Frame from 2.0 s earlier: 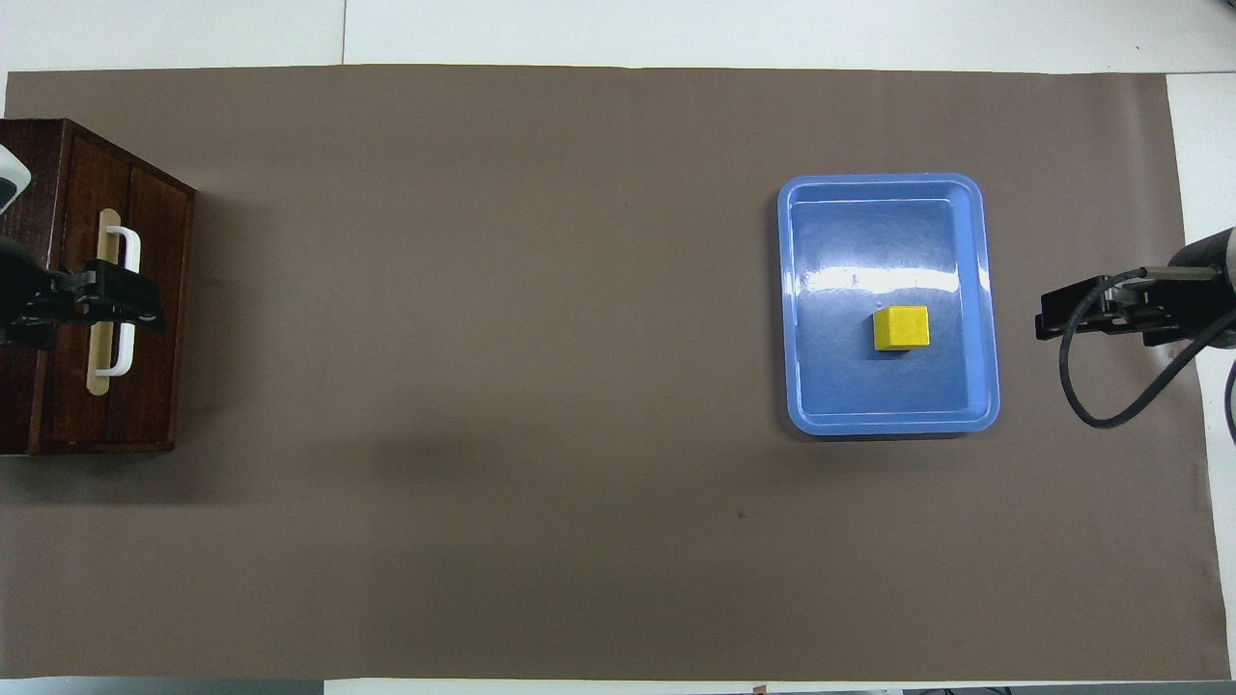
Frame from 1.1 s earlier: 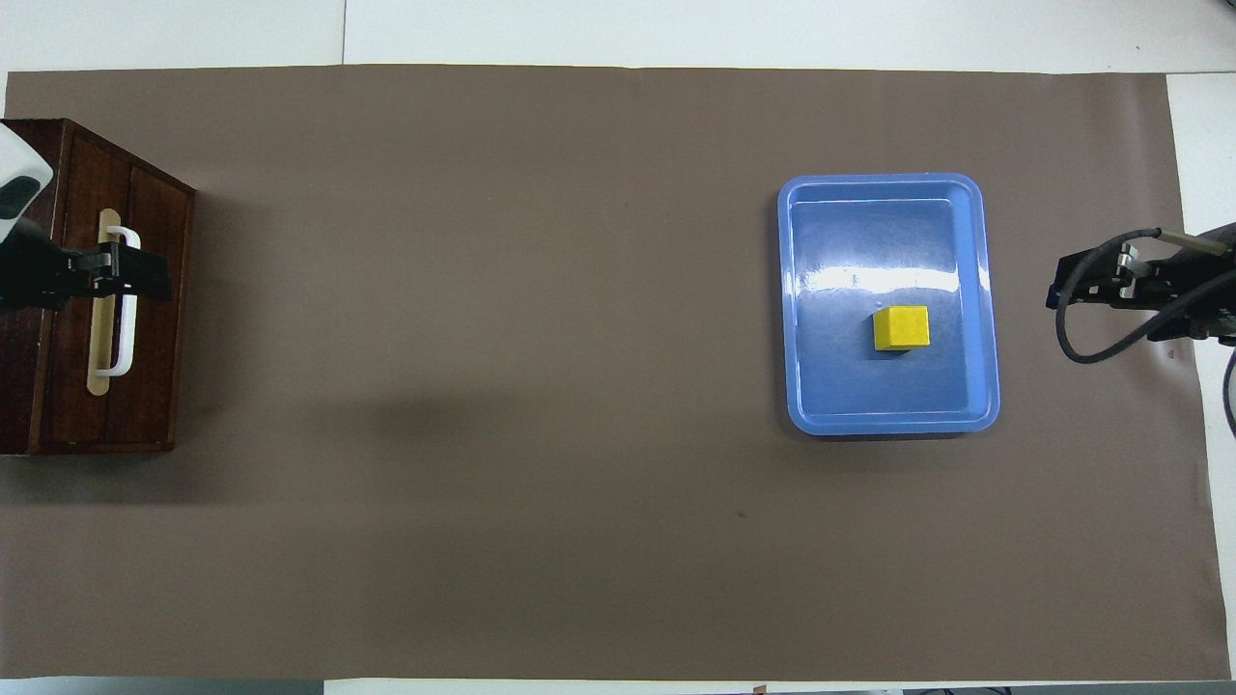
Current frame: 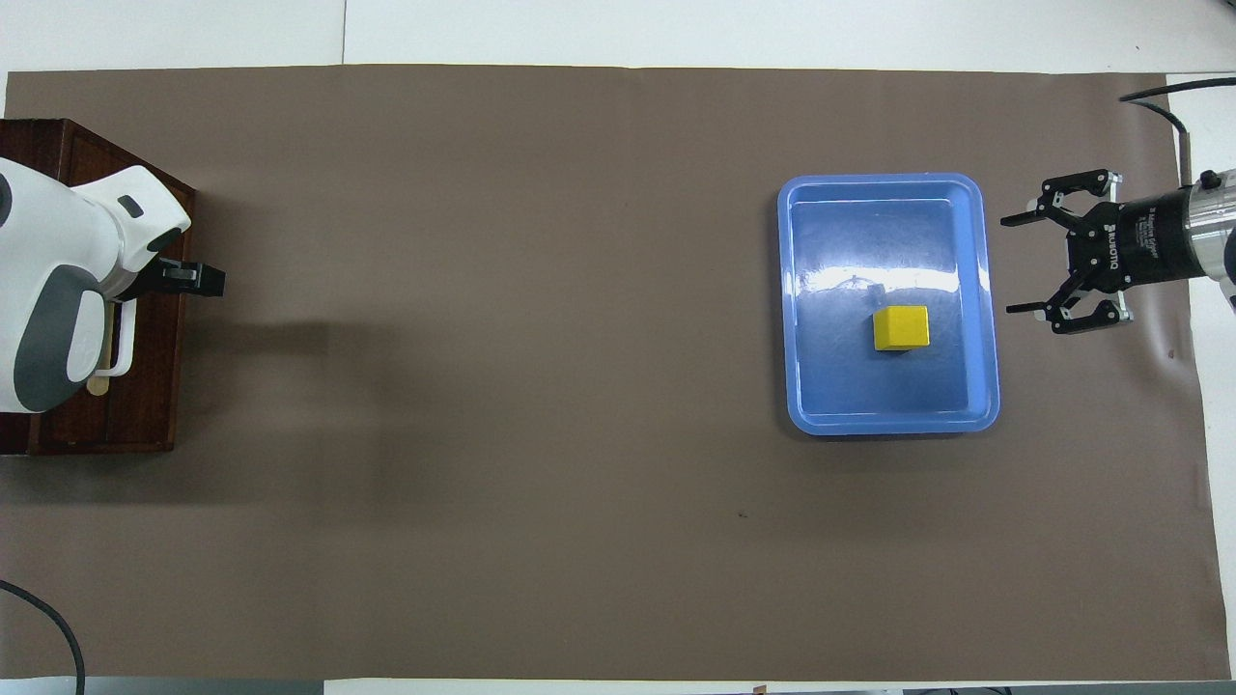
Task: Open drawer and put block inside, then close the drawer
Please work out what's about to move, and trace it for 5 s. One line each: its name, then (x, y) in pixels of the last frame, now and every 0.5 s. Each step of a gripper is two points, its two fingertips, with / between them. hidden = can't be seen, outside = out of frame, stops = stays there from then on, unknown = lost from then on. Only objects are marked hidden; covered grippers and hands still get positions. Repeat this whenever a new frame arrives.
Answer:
yellow block: (900, 328) (900, 328) (900, 328) (900, 328) (900, 328) (900, 328) (900, 328) (900, 328) (902, 316) (829, 273) (678, 277)
wooden drawer with white handle: (54, 293) (58, 293) (116, 291) (151, 290) stops
robot's left gripper: (204, 285)/(119, 276) (235, 285)/(153, 273) (321, 284)/(241, 271) (349, 285)/(269, 272) (320, 257)/(230, 251) (309, 247)/(220, 280) (263, 230)/(199, 302) (264, 239)/(203, 313) (264, 240)/(204, 315) (263, 241)/(205, 317) (279, 231)/(248, 319)
robot's right gripper: (1009, 307)/(1004, 227) (976, 352)/(966, 282) (956, 365)/(947, 297) (943, 366)/(939, 300) (935, 364)/(931, 298) (923, 357)/(921, 291) (913, 357)/(911, 294) (905, 351)/(905, 305) (905, 343)/(905, 304) (862, 287)/(857, 243) (688, 297)/(681, 250)

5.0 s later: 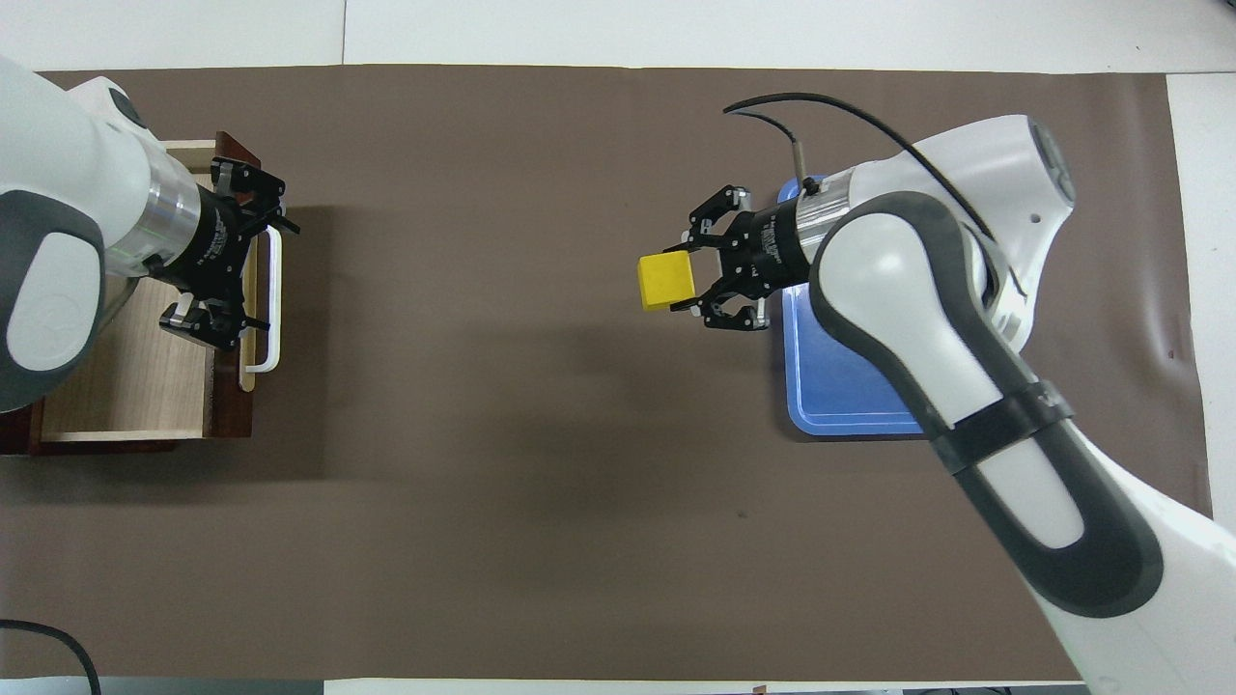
yellow block: (664, 280) (548, 310) (546, 298) (548, 295) (549, 296) (550, 301) (548, 305) (548, 305) (548, 305) (543, 303) (452, 287)
robot's left gripper: (285, 231)/(257, 319) (397, 193)/(397, 277) (470, 231)/(478, 314) (509, 254)/(517, 336) (522, 268)/(528, 349) (533, 270)/(538, 349) (532, 281)/(535, 328) (532, 280)/(535, 328) (533, 279)/(536, 326) (527, 277)/(530, 325) (453, 251)/(454, 301)
robot's right gripper: (676, 302)/(669, 256) (551, 338)/(549, 289) (556, 322)/(557, 275) (556, 321)/(557, 273) (556, 321)/(557, 274) (557, 322)/(558, 275) (556, 331)/(556, 285) (557, 331)/(557, 284) (557, 329)/(557, 283) (569, 325)/(570, 263) (602, 312)/(606, 231)

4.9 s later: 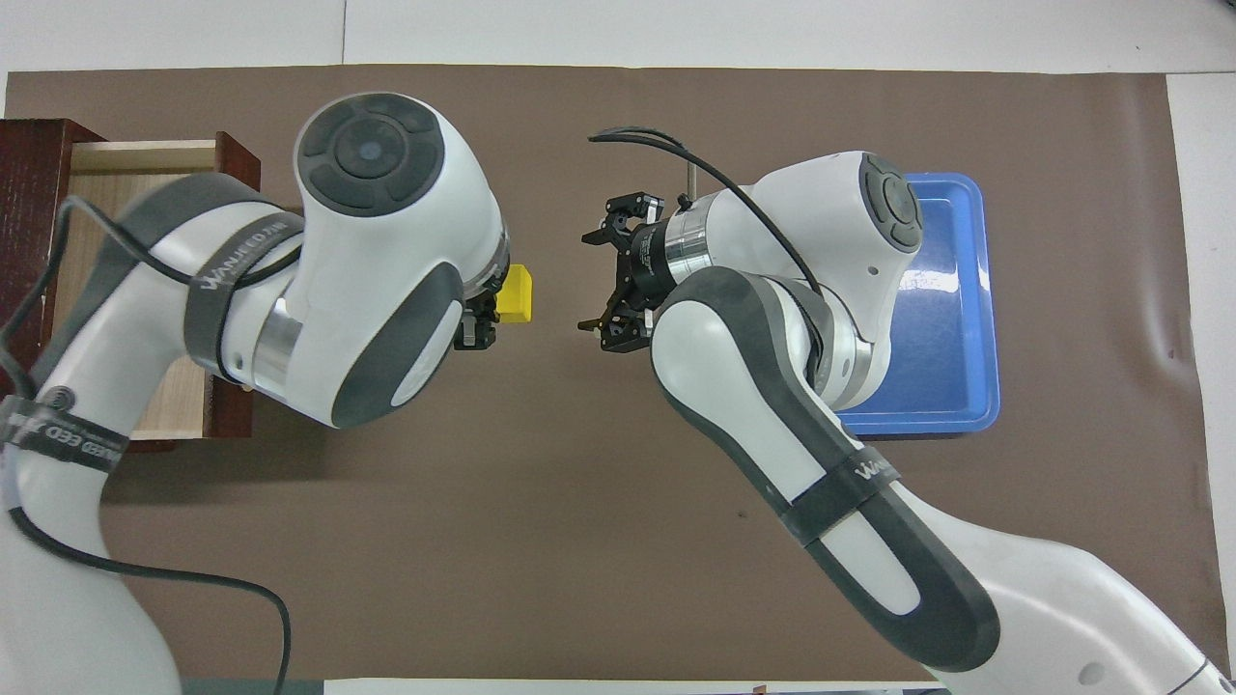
yellow block: (504, 293) (230, 258) (98, 266) (149, 292) (173, 306) (172, 307) hidden (131, 309) hidden hidden hidden
wooden drawer with white handle: (151, 290) (151, 290) (151, 290) (151, 290) (151, 290) (151, 290) (146, 290) (124, 290) (74, 292) (54, 293) (54, 293)
robot's left gripper: (488, 265)/(489, 314) (208, 222)/(203, 278) (68, 233)/(64, 285) (149, 272)/(147, 319) (149, 276)/(148, 326) (128, 217)/(128, 307) (300, 252)/(297, 330) (221, 251)/(218, 328) (108, 248)/(105, 327) (97, 246)/(84, 324) (147, 273)/(71, 334)
robot's right gripper: (585, 321)/(589, 242) (749, 307)/(718, 226) (1019, 314)/(935, 277) (1145, 315)/(1046, 305) (1148, 330)/(1048, 323) (1147, 333)/(1048, 332) stops

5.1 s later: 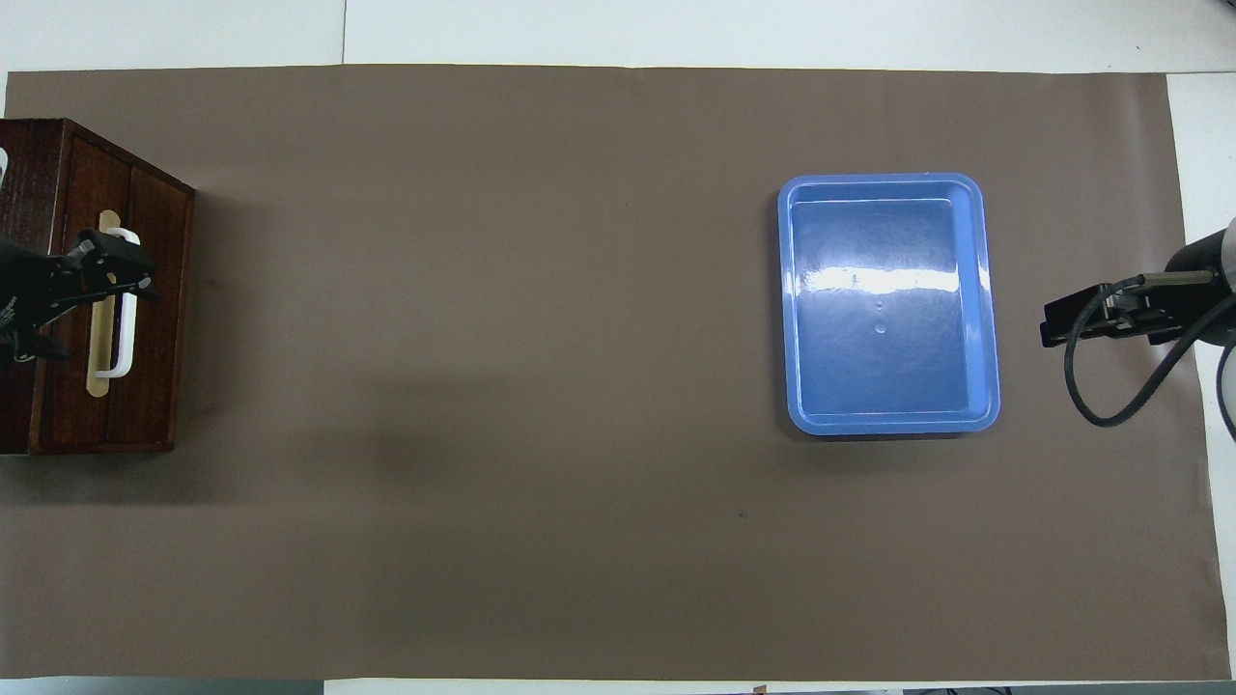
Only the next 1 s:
robot's left gripper: (145, 290)/(60, 345) (157, 320)/(56, 350) (164, 324)/(64, 335)

